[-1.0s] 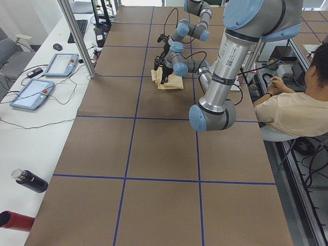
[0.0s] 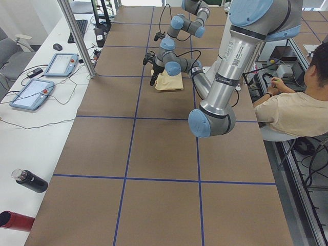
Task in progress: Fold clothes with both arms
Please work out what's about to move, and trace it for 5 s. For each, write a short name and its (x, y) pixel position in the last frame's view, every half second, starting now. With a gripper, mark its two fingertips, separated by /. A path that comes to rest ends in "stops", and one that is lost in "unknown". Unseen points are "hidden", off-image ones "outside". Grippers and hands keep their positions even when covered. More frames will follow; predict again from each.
robot's left gripper: (151, 85)/(156, 77) (150, 86)/(155, 78) (150, 86)/(155, 78) (150, 86)/(155, 78) (150, 86)/(155, 77) (151, 87)/(156, 78) (144, 96)/(151, 87) (145, 108)/(152, 98) (133, 145)/(143, 132) (142, 178)/(149, 160) (157, 186)/(161, 167)
robot's right gripper: (158, 63)/(162, 57) (161, 73)/(164, 66) (156, 71)/(157, 67) (146, 65)/(147, 62) (143, 61)/(145, 54) (148, 42)/(149, 35) (155, 24)/(155, 18) (165, 8)/(164, 2) (175, 4)/outside stops

